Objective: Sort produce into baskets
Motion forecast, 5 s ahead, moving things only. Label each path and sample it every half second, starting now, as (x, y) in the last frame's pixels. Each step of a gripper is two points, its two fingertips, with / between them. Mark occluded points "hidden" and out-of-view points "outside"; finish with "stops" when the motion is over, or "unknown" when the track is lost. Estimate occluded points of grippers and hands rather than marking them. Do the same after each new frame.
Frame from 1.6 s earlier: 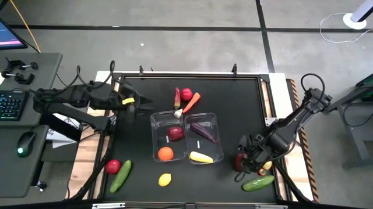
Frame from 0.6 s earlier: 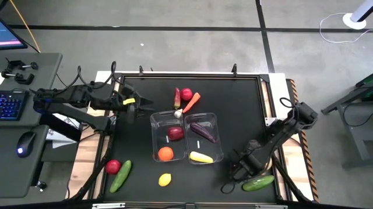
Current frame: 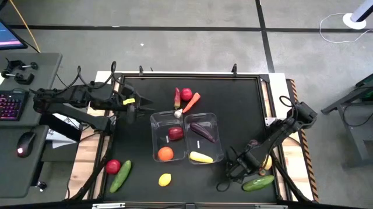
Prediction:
dark red apple: (240, 162) (215, 150) (190, 139) (179, 132) (176, 129) (174, 127) stops
dark red apple: (176, 134) (176, 134) (176, 134) (174, 135) (170, 138) (167, 140) stops
light green cucumber: (121, 176) (121, 176) (121, 176) (121, 176) (121, 176) (121, 176) (121, 176) (121, 176) (121, 176) (122, 178) (152, 147)
left gripper: (154, 102)/(156, 110) (154, 102)/(156, 110) (154, 102)/(156, 110) (156, 104)/(156, 112) (157, 108)/(157, 115) (159, 111)/(158, 118) (151, 132)/(147, 134) (141, 158)/(132, 154) (132, 178)/(120, 169) (130, 179)/(120, 171) (157, 143)/(149, 143)
right gripper: (234, 167)/(234, 156) (212, 157)/(211, 144) (189, 146)/(189, 132) (179, 140)/(178, 126) (178, 138)/(176, 122) (176, 135)/(173, 119) (183, 134)/(179, 120) (192, 133)/(187, 121) (199, 132)/(194, 122) (200, 132)/(195, 122) (213, 124)/(208, 113)

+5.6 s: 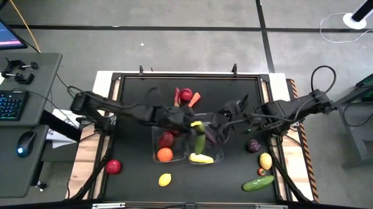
light green cucumber: (200, 139) (203, 145) stops
small purple cabbage: (253, 146) (253, 146) hidden hidden hidden hidden hidden hidden (193, 127) (194, 132) (195, 134)
left gripper: (205, 132)/(195, 134) (196, 123)/(179, 128) (168, 101)/(159, 97) (162, 101)/(157, 94) (163, 103)/(158, 96) (163, 104)/(159, 96) (155, 108)/(150, 101) (159, 119)/(156, 114) (163, 123)/(162, 118) (161, 120)/(161, 116) (161, 120)/(160, 116)
right gripper: (221, 124)/(218, 112) (228, 136)/(230, 119) (238, 154)/(242, 135) (240, 155)/(245, 140) (240, 153)/(243, 140) (240, 152)/(241, 141) (234, 151)/(235, 140) (213, 142)/(214, 130) (191, 134)/(191, 121) (191, 138)/(191, 126) (193, 140)/(191, 128)

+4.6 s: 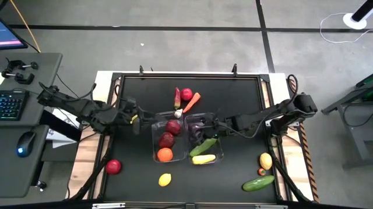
red pomegranate: (186, 94) (186, 94) (186, 94) (186, 94) (186, 94) (189, 94) (190, 90) (179, 95) (168, 115) (173, 132) (179, 150)
left gripper: (161, 120)/(160, 116) (161, 120)/(160, 116) (157, 106)/(154, 100) (185, 92)/(178, 93) (195, 96)/(181, 96) (196, 96)/(184, 97) (195, 93)/(185, 95) (181, 96)/(172, 102) (163, 112)/(155, 121) (158, 129)/(149, 134) (153, 146)/(143, 148)
right gripper: (192, 139)/(192, 127) (193, 140)/(191, 128) (191, 142)/(188, 127) (192, 131)/(186, 118) (195, 129)/(191, 117) (195, 129)/(191, 117) (195, 129)/(191, 117) (195, 130)/(191, 117) (195, 130)/(190, 117) stops

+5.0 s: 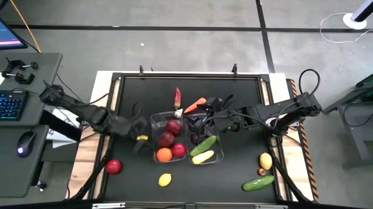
red pomegranate: (113, 167) (113, 167) (116, 167) (124, 167) (132, 167) (157, 125) (162, 127) stops
yellow mango: (266, 161) (266, 161) (266, 161) (266, 161) (266, 161) (266, 161) (266, 161) (266, 161) (266, 161) (266, 161) (238, 152)
left gripper: (153, 146)/(143, 148) (134, 165)/(123, 157) (126, 175)/(113, 164) (132, 171)/(120, 168) (138, 168)/(126, 173) (160, 128)/(158, 118) (163, 133)/(161, 121) (158, 131)/(157, 122) (153, 130)/(153, 122) stops
right gripper: (194, 129)/(187, 117) (194, 127)/(187, 115) (194, 127)/(187, 113) (194, 127)/(187, 113) (194, 127)/(187, 113) (195, 131)/(189, 120) (194, 132)/(189, 122) (212, 144)/(210, 129) (231, 155)/(230, 137) (244, 166)/(247, 151) (223, 156)/(226, 143)

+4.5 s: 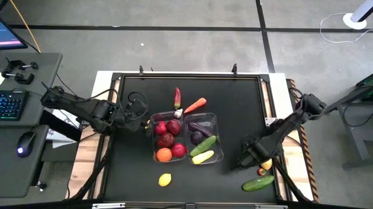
light green cucumber: (203, 146) (203, 146) (203, 146) (203, 146) (203, 146) (203, 146) (203, 146) (203, 146) (205, 145) (210, 138) (216, 130)
small purple cabbage: (197, 138) hidden hidden hidden hidden (197, 138) (197, 138) (197, 138) (197, 138) (202, 137) (208, 136)
yellow mango: (266, 161) (238, 152) (211, 143) (183, 134) (173, 138) (173, 135) (173, 141) (176, 140) (178, 138) stops
clear plastic basket: (203, 138) (203, 138) (203, 138) (203, 138) (203, 138) (203, 138) (203, 138) (203, 138) (204, 138) (211, 137) (219, 136)
yellow corn cob: (203, 157) (203, 157) (203, 157) (203, 157) (203, 157) (203, 157) (203, 157) (203, 157) (205, 157) (214, 144) (224, 128)
right gripper: (244, 166)/(247, 151) (223, 156)/(226, 143) (202, 147)/(205, 135) (181, 137)/(184, 128) (171, 141)/(176, 132) (172, 134)/(178, 125) (184, 123)/(182, 112) (199, 110)/(192, 100) (206, 109)/(196, 99) (206, 113)/(195, 102) (206, 114)/(195, 102)

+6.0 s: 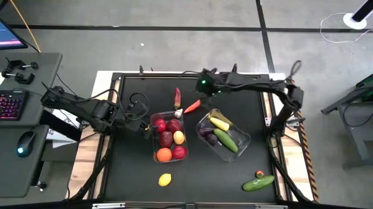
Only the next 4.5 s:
light green cucumber: (226, 140) (226, 140) (226, 140) (222, 144) (217, 148) (216, 149) (215, 148) (211, 146) (208, 144) (207, 143)
small purple cabbage: (212, 139) (212, 139) (212, 139) (208, 140) (203, 141) (202, 142) (202, 141) (198, 138) (196, 135) (195, 135)
clear plastic basket: (223, 135) (223, 135) (223, 135) (219, 138) (215, 140) (214, 141) (213, 141) (209, 138) (206, 136) (205, 135)
purple eggplant: (210, 132) (210, 132) (210, 132) (208, 133) (206, 133) (205, 133) (205, 132) (202, 129) (201, 127) (200, 127)
yellow corn cob: (220, 124) (220, 124) (220, 124) (219, 126) (218, 130) (218, 131) (218, 130) (215, 129) (213, 127) (213, 127)
right gripper: (207, 107)/(197, 99) (237, 122)/(233, 114) (241, 132)/(239, 124) (233, 141)/(231, 134) (226, 145)/(224, 139) (233, 149)/(231, 142) (241, 155)/(240, 148) (226, 159)/(226, 152) (219, 161)/(219, 154) (221, 160)/(221, 153)

